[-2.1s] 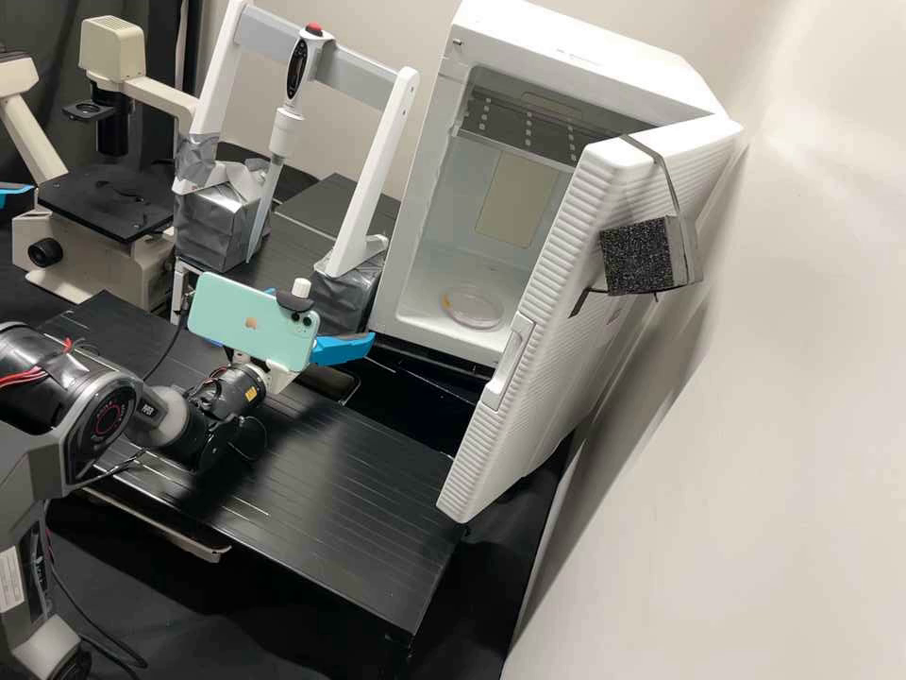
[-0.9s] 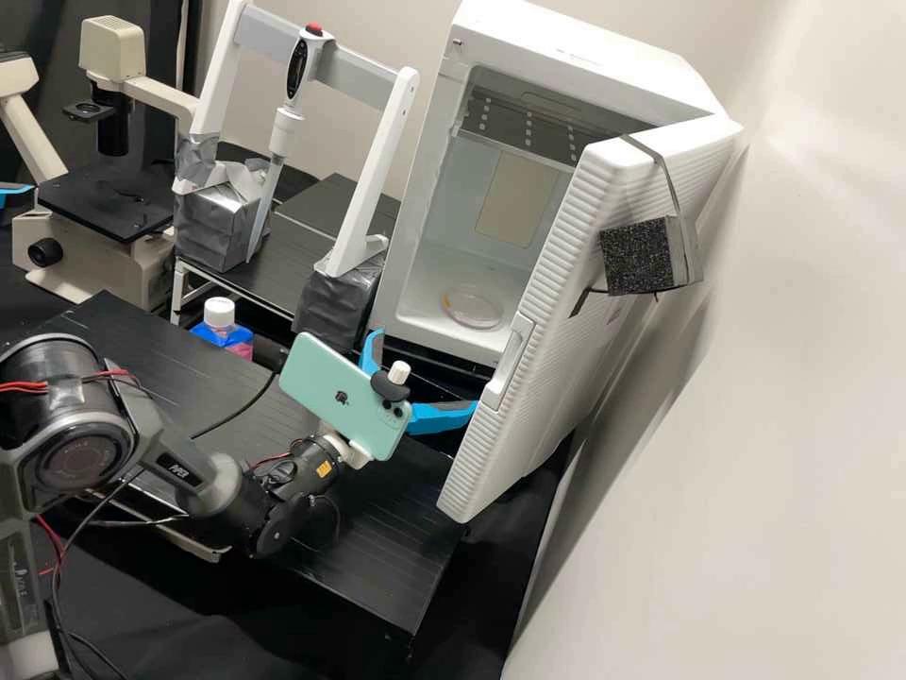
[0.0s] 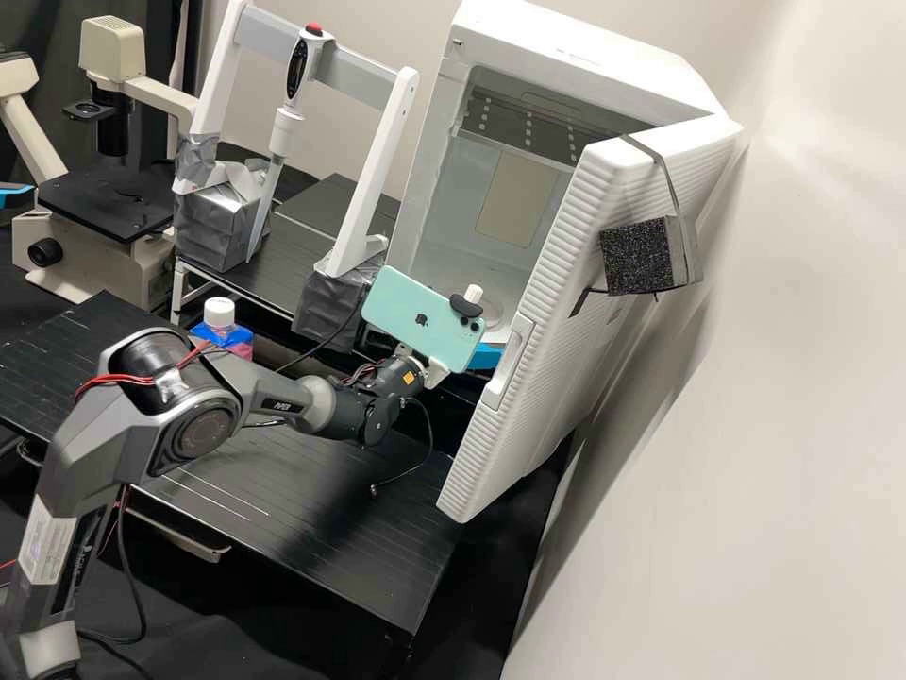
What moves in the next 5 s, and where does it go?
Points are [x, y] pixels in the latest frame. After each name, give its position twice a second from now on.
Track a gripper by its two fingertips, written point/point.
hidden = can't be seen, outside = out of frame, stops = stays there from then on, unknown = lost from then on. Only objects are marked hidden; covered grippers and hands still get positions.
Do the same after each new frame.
clear petri dish: [473, 306] [473, 306] [473, 306] [473, 306] [473, 306] [473, 306] hidden hidden hidden [393, 318] [270, 272]
robot's right gripper: [524, 350]/[436, 291] [524, 340]/[436, 288] [506, 321]/[465, 297] [506, 323]/[465, 299] [505, 324]/[464, 301] [506, 325]/[465, 302] [512, 329]/[470, 304] [523, 334]/[480, 305] [490, 337]/[445, 309] [427, 339]/[377, 313] [292, 284]/[232, 271]

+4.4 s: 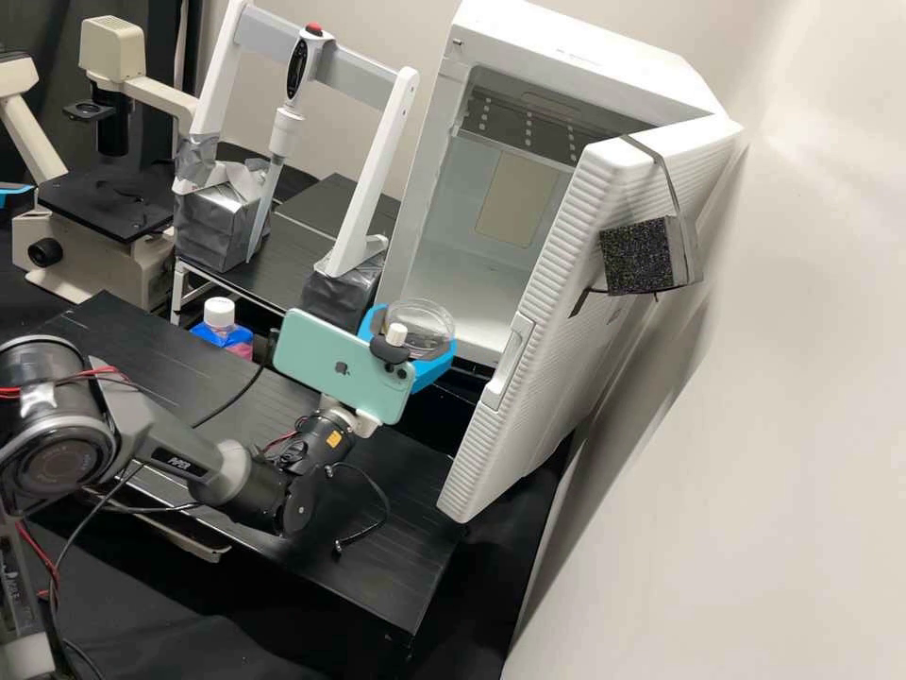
clear petri dish: [418, 327] [295, 282] [172, 236] [126, 197] hidden hidden hidden hidden hidden hidden hidden
robot's right gripper: [448, 344]/[398, 317] [320, 298]/[263, 282] [200, 238]/[134, 236] [166, 191]/[102, 192] [138, 179]/[78, 185] [129, 165]/[72, 169] [139, 185]/[85, 188] [134, 176]/[80, 175] [139, 177]/[87, 175] [173, 180]/[63, 176] [174, 179]/[63, 175]

